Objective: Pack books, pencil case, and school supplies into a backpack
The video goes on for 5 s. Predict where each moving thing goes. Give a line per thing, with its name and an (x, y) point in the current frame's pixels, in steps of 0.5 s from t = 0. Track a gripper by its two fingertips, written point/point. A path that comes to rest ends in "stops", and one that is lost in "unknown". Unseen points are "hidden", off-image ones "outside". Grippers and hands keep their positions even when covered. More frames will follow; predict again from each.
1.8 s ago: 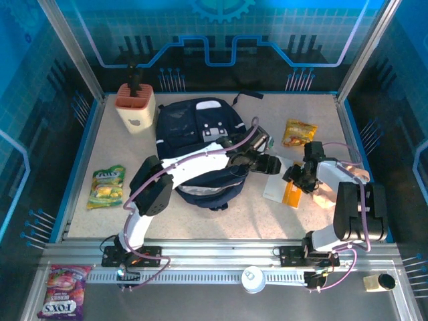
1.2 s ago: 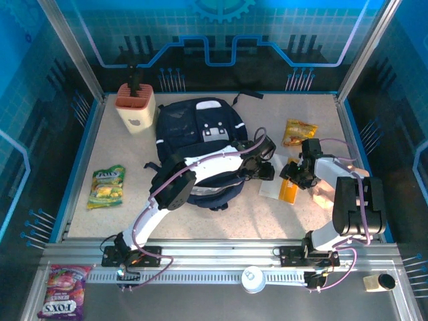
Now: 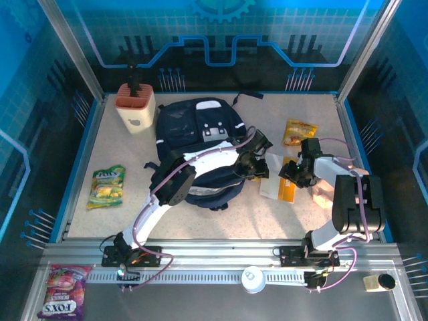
white and orange notebook: (280, 178) (278, 177) (276, 174) (243, 136) (217, 130) (215, 128) (220, 126) (240, 123) (271, 130) (277, 139) (276, 139)
left gripper: (269, 171)/(261, 178) (275, 167)/(267, 175) (268, 167)/(265, 173) (239, 140)/(237, 143) (216, 137)/(215, 140) (215, 135)/(214, 138) (216, 135)/(213, 140) (220, 137)/(214, 146) (228, 156)/(222, 161) (231, 179)/(222, 180) (227, 182)/(220, 181)
right gripper: (280, 173)/(283, 177) (278, 172)/(281, 176) (275, 171)/(281, 179) (260, 154)/(271, 169) (233, 144)/(237, 162) (227, 140)/(228, 154) (231, 136)/(233, 144) (249, 136)/(250, 139) (276, 142)/(277, 145) (281, 149)/(282, 152) (281, 149)/(282, 152)

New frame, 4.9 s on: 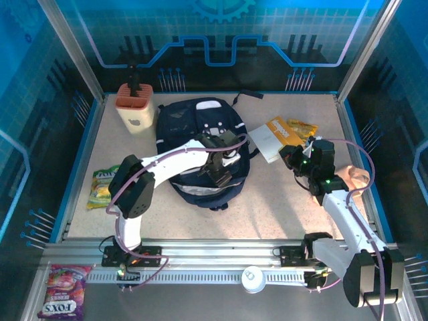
navy blue backpack: (203, 152) (203, 151) (202, 148) (206, 145) (211, 144) stops
white and orange notebook: (276, 139) (276, 139) (280, 140) (277, 147) (252, 150) hidden hidden hidden hidden hidden hidden
left gripper: (227, 182)/(219, 181) (225, 181)/(221, 181) (225, 171)/(223, 172) (233, 152)/(231, 153) (239, 143)/(237, 144) (238, 142)/(236, 144) (236, 142)/(234, 144) (234, 140)/(232, 143) (231, 139)/(228, 144) (226, 140)/(223, 145) (221, 140)/(217, 146)
right gripper: (281, 149)/(282, 152) (281, 149)/(282, 152) (284, 151)/(285, 154) (283, 157)/(284, 160) (261, 158)/(263, 161) (234, 153)/(236, 157) (233, 150)/(236, 157) (246, 149)/(251, 160) (253, 151)/(259, 163) (251, 157)/(258, 167) (249, 164)/(256, 171)

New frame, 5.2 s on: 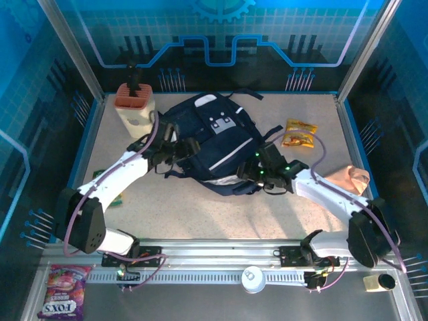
navy blue backpack: (215, 143) (216, 142) (220, 139) (222, 138) (223, 137) stops
left gripper: (199, 145)/(195, 153) (184, 154)/(177, 165) (189, 157)/(180, 169) (195, 159)/(190, 166) (198, 160)/(194, 165) (198, 159)/(195, 164) (199, 159)/(196, 164) (202, 160)/(199, 165) (202, 160)/(198, 165) (201, 159)/(197, 164) (198, 155)/(194, 162)
right gripper: (238, 171)/(246, 176) (247, 175)/(251, 177) (251, 172)/(254, 173) (234, 177)/(239, 175) (221, 177)/(226, 174) (211, 174)/(216, 172) (201, 171)/(205, 170) (212, 176)/(214, 175) (238, 182)/(240, 179) (245, 183)/(247, 180) (237, 183)/(239, 180)

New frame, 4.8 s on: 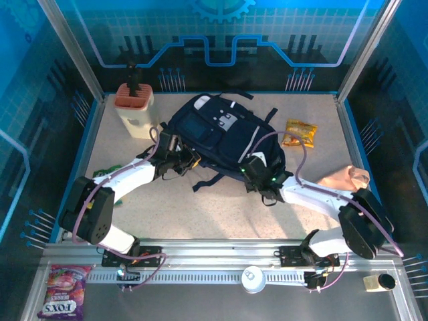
navy blue backpack: (226, 137) (225, 141) (223, 144) (223, 145) (223, 145) (223, 145) (223, 145) (221, 146) (218, 145) stops
left gripper: (200, 159)/(197, 164) (196, 150)/(190, 159) (189, 143)/(178, 159) (191, 164)/(184, 180) (193, 167)/(190, 176) (194, 171)/(192, 175) (193, 169)/(190, 174) (191, 167)/(185, 172) (203, 178)/(193, 170) (207, 180)/(199, 172) (209, 181)/(204, 175)
right gripper: (245, 183)/(247, 179) (224, 185)/(226, 181) (204, 186)/(207, 183) (199, 185)/(202, 181) (199, 185)/(202, 181) (214, 188)/(217, 184) (240, 189)/(242, 186) (241, 187)/(244, 184) (232, 187)/(236, 183) (234, 186)/(237, 181) (238, 183)/(241, 179)

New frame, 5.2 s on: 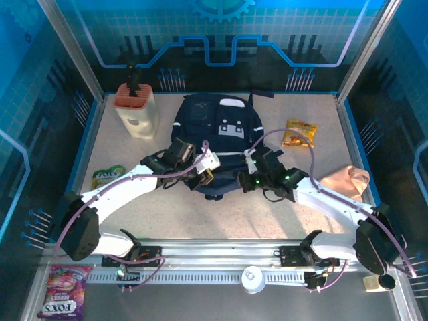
navy blue backpack: (217, 144) (217, 144) (217, 143) (214, 142) (212, 142) (204, 144) (202, 145) (201, 146) (201, 146) (201, 146) (207, 146)
right gripper: (240, 183)/(242, 179) (238, 181)/(240, 178) (236, 180)/(238, 177) (236, 173)/(239, 173) (237, 164)/(241, 168) (236, 155)/(242, 163) (241, 158)/(245, 165) (236, 177)/(243, 169) (232, 179)/(235, 171) (236, 175)/(238, 171) (251, 174)/(253, 171)

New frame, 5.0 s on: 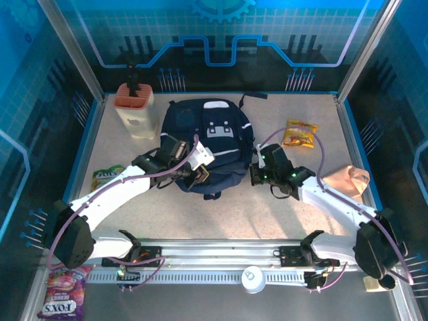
navy blue backpack: (207, 146) (208, 146) (221, 157) (241, 165) (239, 165) (227, 160) (222, 158) (221, 158) (219, 154) (216, 151) (212, 150)
left gripper: (206, 178)/(203, 175) (204, 181)/(202, 177) (205, 189)/(200, 175) (209, 164)/(203, 167) (216, 144)/(211, 149) (224, 152)/(220, 156) (239, 169)/(231, 171) (248, 185)/(239, 183) (246, 185)/(241, 184) (241, 183)/(238, 182) (231, 177)/(227, 176)
right gripper: (251, 174)/(253, 171) (254, 158)/(256, 159) (265, 160)/(267, 163) (279, 177)/(282, 181) (261, 154)/(267, 160) (237, 149)/(241, 153) (249, 139)/(254, 145) (270, 144)/(274, 150) (270, 144)/(275, 150) (264, 143)/(268, 148) (248, 138)/(252, 143)

